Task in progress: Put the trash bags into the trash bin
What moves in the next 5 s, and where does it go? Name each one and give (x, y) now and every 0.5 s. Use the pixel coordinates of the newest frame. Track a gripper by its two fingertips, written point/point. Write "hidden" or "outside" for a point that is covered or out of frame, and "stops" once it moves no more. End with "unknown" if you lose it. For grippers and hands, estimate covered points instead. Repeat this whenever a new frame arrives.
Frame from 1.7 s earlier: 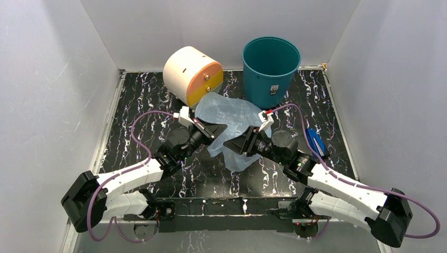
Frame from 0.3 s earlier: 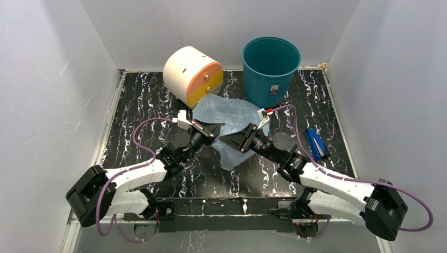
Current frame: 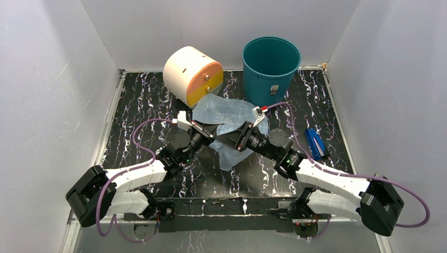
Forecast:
translucent light blue trash bag: (230, 126) (229, 126) (229, 127) (230, 129) (235, 130) (237, 131) (237, 131) (236, 131) (235, 131) (246, 129) (298, 120)
robot's left gripper: (224, 124)/(224, 124) (224, 124)/(224, 124) (223, 125)/(224, 124) (202, 123)/(212, 117) (224, 131)/(232, 136) (233, 137)/(234, 138) (234, 136)/(234, 137) (233, 143)/(233, 143) (234, 139)/(235, 139) (226, 135)/(232, 139) (218, 129)/(228, 133)
robot's right gripper: (216, 136)/(218, 137) (212, 137)/(214, 138) (213, 137)/(213, 137) (233, 123)/(233, 123) (234, 124)/(234, 124) (234, 124)/(234, 124) (230, 124)/(231, 125) (228, 126)/(229, 127) (228, 129)/(228, 130) (246, 116)/(246, 116) (331, 95)/(331, 95)

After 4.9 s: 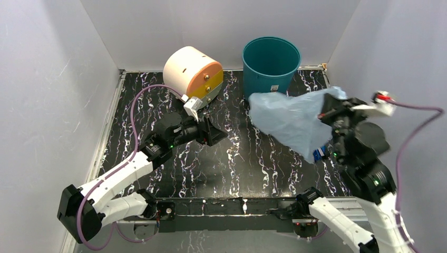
translucent light blue trash bag: (297, 119) (304, 124) (308, 127) (306, 128) (305, 128) (306, 130) (307, 133) (305, 131) (303, 128) (300, 127) (298, 127)
teal trash bin: (270, 71) (270, 71) (270, 71) (270, 71) (266, 71) (258, 76) (248, 94) (231, 106) (215, 118) stops
robot's left gripper: (218, 130)/(228, 134) (216, 114)/(231, 117) (228, 84)/(246, 81) (238, 64)/(255, 59) (239, 68)/(251, 65) (231, 79)/(234, 78) (219, 93)/(221, 92) (196, 114)/(198, 114) (182, 118)/(187, 118) (176, 115)/(188, 113) (175, 115)/(186, 115)
robot's right gripper: (325, 93)/(325, 93) (286, 120)/(286, 120) (289, 115)/(289, 115) (283, 117)/(283, 117) (280, 118)/(280, 118) (280, 120)/(280, 120) (279, 120)/(279, 120) (274, 119)/(274, 119) (267, 118)/(267, 118) (265, 117)/(265, 117) (261, 117)/(261, 117)

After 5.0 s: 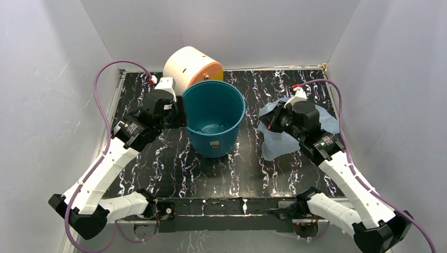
translucent light blue trash bag: (298, 126) (296, 126) (295, 126) (295, 125) (287, 126) (269, 127) (271, 132) (275, 145) (271, 166) (261, 169) (260, 161)
teal trash bin: (213, 118) (215, 122) (215, 125) (213, 126) (211, 124) (207, 121) stops
robot's left gripper: (175, 116)/(186, 115) (176, 118)/(185, 118) (180, 117)/(182, 117) (178, 114)/(180, 114) (176, 115)/(178, 115) (172, 111)/(175, 110) (164, 113)/(181, 109) (166, 126)/(184, 126) (191, 151)/(202, 160) (199, 155)/(207, 166) (211, 165)/(218, 179)
robot's right gripper: (261, 117)/(261, 117) (260, 117)/(260, 117) (258, 117)/(258, 117) (258, 117)/(258, 117) (257, 113)/(257, 113) (258, 115)/(258, 115) (269, 114)/(269, 114) (269, 132)/(269, 132) (267, 150)/(267, 150) (259, 139)/(259, 139) (262, 128)/(262, 128)

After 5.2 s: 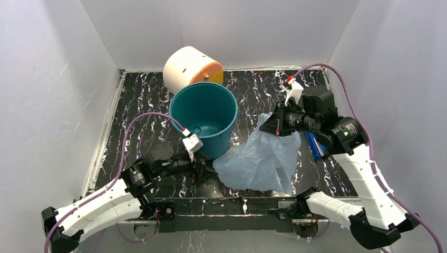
translucent light blue trash bag: (263, 159) (263, 158) (263, 157) (264, 153) (266, 152) (257, 157) (264, 160) (267, 160) (266, 160) (270, 155) (284, 140)
robot's left gripper: (210, 158)/(218, 173) (219, 167)/(226, 185) (218, 162)/(226, 178) (226, 169)/(227, 171) (230, 164)/(230, 165) (221, 164)/(222, 164) (236, 171)/(241, 176) (225, 176)/(233, 197) (228, 172)/(234, 195) (234, 177)/(234, 179) (256, 131)/(257, 132)
robot's right gripper: (260, 127)/(260, 127) (259, 127)/(259, 127) (257, 125)/(257, 125) (256, 125)/(256, 125) (262, 120)/(262, 120) (267, 117)/(267, 117) (275, 128)/(275, 128) (273, 128)/(273, 128) (272, 128)/(272, 128) (275, 124)/(275, 124) (297, 107)/(297, 107)

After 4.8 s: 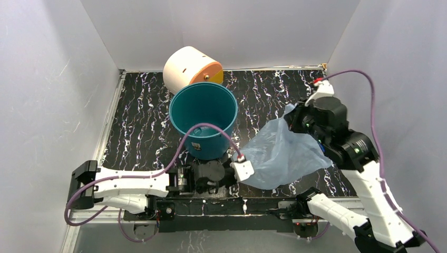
translucent light blue trash bag: (281, 152) (288, 128) (282, 110) (258, 102) (240, 97) (240, 99) (244, 101) (237, 97) (231, 95) stops
robot's left gripper: (246, 167)/(246, 168) (263, 104)/(263, 105) (252, 74)/(252, 75) (231, 57)/(232, 58) (213, 58)/(214, 59) (215, 67)/(216, 67) (214, 90)/(215, 90) (199, 85)/(200, 85) (195, 99)/(204, 101) (171, 93)/(186, 96) (189, 96)/(199, 105)
robot's right gripper: (286, 116)/(286, 116) (303, 102)/(303, 102) (295, 98)/(295, 98) (275, 96)/(275, 96) (271, 91)/(271, 91) (271, 87)/(271, 87) (274, 74)/(274, 74) (264, 68)/(264, 68) (250, 65)/(250, 65) (250, 66)/(250, 66) (246, 70)/(246, 70)

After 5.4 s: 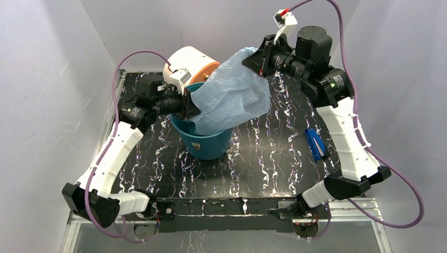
translucent light blue trash bag: (230, 94) (226, 97) (223, 100) (222, 101) (220, 100) (219, 98) (219, 98) (215, 100) (209, 108) stops
robot's left gripper: (199, 111)/(201, 112) (183, 98)/(196, 105) (188, 90)/(200, 98) (195, 110)/(199, 112) (194, 107)/(203, 118) (209, 127)/(217, 140) (209, 120)/(214, 125) (196, 114)/(197, 115) (175, 111)/(186, 115) (156, 111)/(177, 115) (160, 105)/(182, 108)
robot's right gripper: (243, 61)/(243, 61) (234, 65)/(234, 65) (227, 72)/(227, 72) (225, 71)/(225, 71) (224, 71)/(224, 71) (222, 70)/(222, 70) (222, 69)/(222, 69) (219, 71)/(219, 71) (206, 79)/(206, 79) (186, 87)/(186, 87) (190, 84)/(190, 84)

